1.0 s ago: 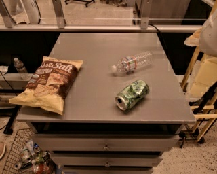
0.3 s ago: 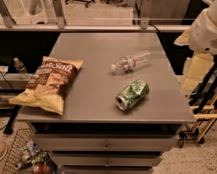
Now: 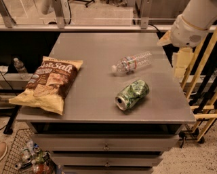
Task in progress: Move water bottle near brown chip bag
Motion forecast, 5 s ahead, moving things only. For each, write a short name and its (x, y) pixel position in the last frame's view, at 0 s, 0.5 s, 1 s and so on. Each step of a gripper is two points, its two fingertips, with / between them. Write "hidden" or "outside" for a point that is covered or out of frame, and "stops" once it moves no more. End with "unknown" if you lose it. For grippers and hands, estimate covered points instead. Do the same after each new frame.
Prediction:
clear plastic water bottle: (133, 63) (133, 63) (132, 62) (133, 63) (133, 63) (132, 63) (133, 63) (133, 63) (133, 62) (131, 55) (128, 51)
robot gripper: (158, 44)/(177, 80) (148, 41)/(168, 72) (142, 36)/(162, 67) (137, 38)/(155, 68) (132, 39)/(151, 69) (127, 42)/(147, 70) (123, 44)/(145, 72) (124, 54)/(137, 72) (125, 58)/(133, 71) (123, 51)/(131, 64) (120, 48)/(128, 60)

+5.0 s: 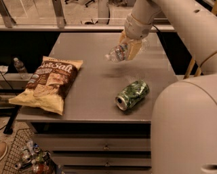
clear plastic water bottle: (128, 51) (114, 50) (100, 53) (93, 61) (85, 67) (81, 69) (80, 69) stops
brown chip bag: (49, 84) (49, 84) (49, 84) (49, 84) (49, 84) (45, 85) (44, 85) (43, 84) (43, 84) (44, 83) (44, 83)
robot gripper: (120, 48)/(128, 60) (106, 48)/(116, 59) (91, 52)/(103, 62) (83, 60)/(97, 70) (75, 66)/(89, 75) (71, 67)/(86, 77) (71, 68)/(85, 78) (71, 67)/(85, 79) (68, 66)/(85, 80) (60, 56)/(99, 79) (63, 48)/(101, 72)

